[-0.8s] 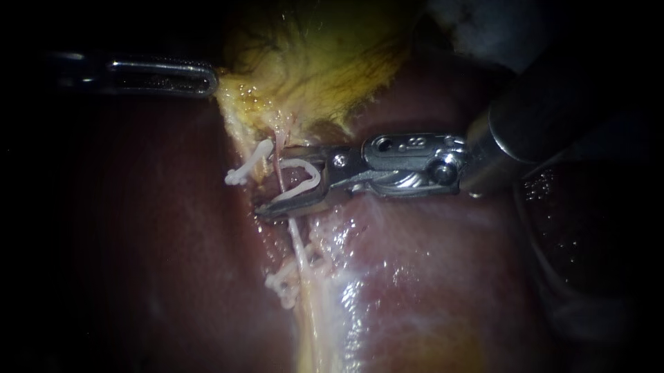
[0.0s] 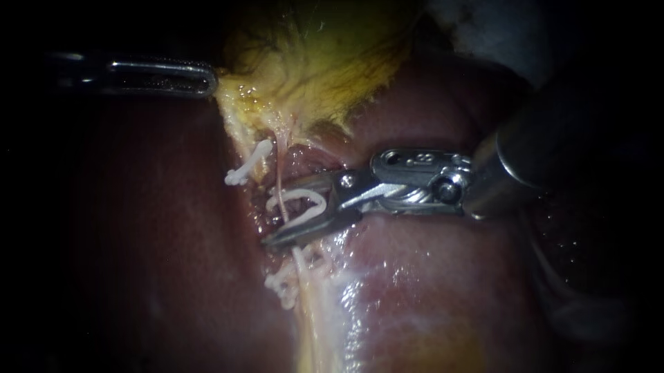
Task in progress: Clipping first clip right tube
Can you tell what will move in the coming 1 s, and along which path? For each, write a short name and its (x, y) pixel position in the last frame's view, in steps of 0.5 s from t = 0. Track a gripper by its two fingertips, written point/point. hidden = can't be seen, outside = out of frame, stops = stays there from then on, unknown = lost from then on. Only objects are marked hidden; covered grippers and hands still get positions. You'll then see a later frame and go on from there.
white surgical clip: (298, 208) (295, 236) (301, 265)
right gripper: (264, 243)/(270, 201) (267, 278)/(264, 228) (281, 300)/(267, 255)

